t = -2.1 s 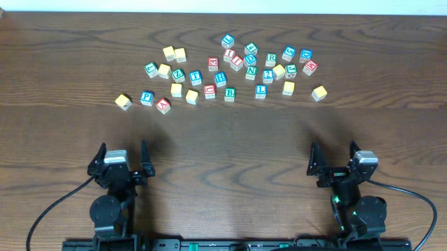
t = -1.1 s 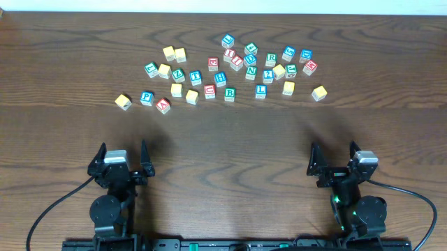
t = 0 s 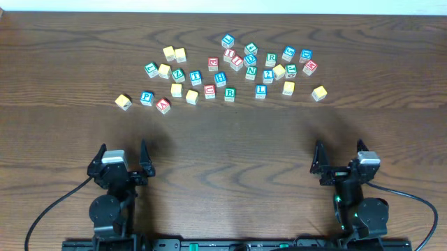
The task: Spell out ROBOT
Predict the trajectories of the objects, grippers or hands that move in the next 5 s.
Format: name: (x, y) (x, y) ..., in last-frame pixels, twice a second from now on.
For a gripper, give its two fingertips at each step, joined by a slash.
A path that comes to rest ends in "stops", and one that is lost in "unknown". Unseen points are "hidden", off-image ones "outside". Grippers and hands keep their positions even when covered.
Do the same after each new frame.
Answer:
green R block: (271, 60) (271, 60) (271, 60) (271, 60) (271, 60) (271, 60) (270, 60) (261, 67) (250, 76) hidden hidden
robot's left gripper: (107, 145)/(142, 141) (93, 123)/(132, 119) (100, 79)/(138, 76) (137, 60)/(172, 63) (144, 65)/(178, 67) (144, 64)/(177, 67) (141, 64)/(175, 67) (141, 64)/(175, 67) (140, 64)/(175, 67) (95, 61)/(131, 54) (95, 62)/(131, 55)
robot's right gripper: (319, 141)/(356, 140) (312, 118)/(352, 109) (305, 85)/(343, 77) (288, 61)/(321, 55) (270, 44)/(295, 46) (265, 53)/(280, 55) (265, 54)/(276, 55) (270, 56)/(276, 57) (253, 66)/(260, 66) (196, 122)/(203, 121) (206, 126)/(218, 127)

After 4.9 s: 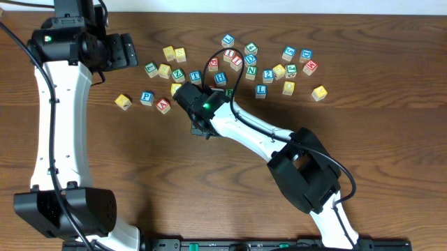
yellow O block: (288, 88) (288, 88) (288, 88) (288, 88) (287, 88) (285, 89) (269, 98) (224, 126) (222, 129) stops
robot's left gripper: (95, 61)/(131, 54) (95, 62)/(131, 55) (95, 62)/(131, 55) (106, 67)/(140, 60) (126, 65)/(161, 61) stops
robot's right gripper: (206, 126)/(216, 127) (205, 128)/(215, 129) (200, 121)/(219, 122) (249, 66)/(270, 66) (283, 83)/(300, 85) (284, 87)/(292, 88) (263, 98)/(269, 98) (219, 128)/(225, 128) (219, 130)/(228, 130) (214, 120)/(229, 119) (228, 87)/(247, 86)

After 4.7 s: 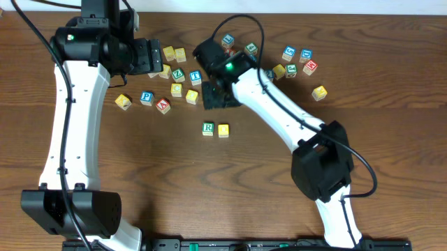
green B block: hidden hidden (230, 94) (232, 97) (233, 106) (234, 117) (234, 128) hidden hidden hidden (237, 128)
robot's right gripper: (211, 101)/(227, 100) (228, 76)/(246, 76) (226, 89)/(238, 90) (228, 95)/(234, 95) (233, 121)/(239, 120) (230, 126)/(238, 126) (223, 116)/(229, 114) (212, 144)/(212, 144) (217, 134)/(217, 134) (219, 129)/(219, 129) (190, 87)/(204, 85)

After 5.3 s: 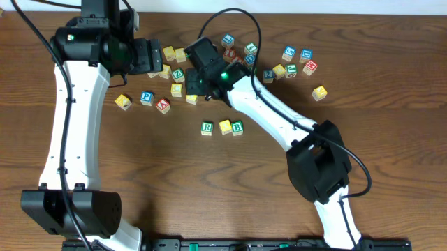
yellow O block: (192, 97) (192, 97) (192, 98) (193, 98) hidden (251, 125) stops
blue T block: hidden hidden hidden hidden (196, 77) (196, 77) (196, 77) (196, 77) (196, 77) (195, 77) (226, 84)
robot's left gripper: (126, 63)/(161, 59) (84, 67)/(119, 53) (85, 68)/(119, 54) (85, 68)/(119, 54) (85, 68)/(119, 54) (85, 68)/(119, 54) (85, 68)/(119, 54) (167, 61)/(187, 59) (186, 73)/(206, 72) (190, 73)/(197, 73) (217, 72)/(225, 72)
robot's right gripper: (188, 82)/(203, 83) (186, 88)/(200, 89) (187, 95)/(197, 95) (194, 93)/(198, 92) (238, 83)/(245, 83) (247, 118)/(253, 118) (243, 125)/(256, 124) (293, 80)/(312, 84) (298, 85)/(317, 88) (299, 85)/(319, 88) (327, 74)/(349, 81)

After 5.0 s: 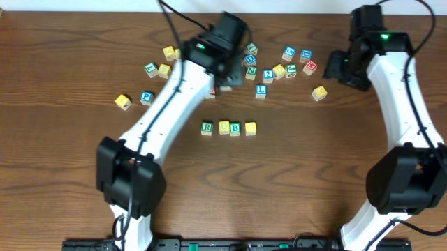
green R block: (207, 128) hidden hidden (207, 128) (209, 128) (216, 128) (221, 128) stops
yellow O block: (224, 128) hidden hidden (224, 128) (225, 127) (229, 127) (232, 127) (233, 127) (234, 128) stops
green B block: (235, 129) hidden hidden (235, 129) (236, 129) (239, 129) (242, 129) stops
blue T block: (226, 84) (267, 121) (267, 125) stops
robot's left gripper: (217, 72)/(225, 72) (264, 112)/(272, 112) (260, 111)/(279, 112) (157, 104)/(158, 104) (192, 128)/(193, 128) (204, 125)/(205, 125) (214, 124)/(215, 124) (217, 127)/(218, 127) (207, 117)/(208, 117) (151, 100)/(152, 100) (151, 101)/(152, 101)
robot's right gripper: (327, 74)/(349, 81) (342, 74)/(364, 84) (342, 76)/(364, 85) (302, 101)/(316, 103) (283, 120)/(283, 120) (280, 120)/(280, 120) (275, 121)/(275, 121) (271, 122)/(271, 122) (272, 110)/(272, 110) (233, 112)/(233, 112) (231, 121)/(231, 121)

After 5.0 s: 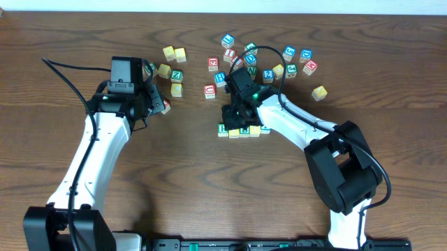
green R block: (223, 130) (223, 130) (223, 130) (222, 130) (222, 130) (218, 125) (215, 121) stops
yellow O block: (233, 131) (233, 131) (233, 131) (233, 131) (233, 131) (229, 126) (225, 122) stops
green B block: (244, 130) (244, 130) (244, 130) (244, 130) (243, 130) (239, 125) (236, 121) stops
yellow O block: (255, 130) (255, 130) (255, 130) (254, 130) (254, 130) (249, 125) (246, 121) stops
blue T block: (265, 127) (266, 127) (266, 128) (265, 128) (264, 129) (259, 124) (256, 120) stops
robot's left gripper: (151, 101)/(152, 101) (151, 102)/(152, 101) (151, 102)/(152, 101) (194, 132)/(195, 132) (201, 130)/(202, 130) (210, 130)/(211, 130) (209, 123)/(210, 123) (183, 109)/(184, 109) (93, 86)/(132, 77) stops
robot's right gripper: (231, 121)/(231, 121) (260, 117)/(260, 117) (263, 118)/(263, 118) (280, 123)/(280, 123) (272, 132)/(272, 132) (263, 130)/(263, 130) (262, 121)/(262, 121) (284, 100)/(287, 100) (331, 100)/(372, 104) (334, 90)/(375, 93) (322, 140)/(357, 142)

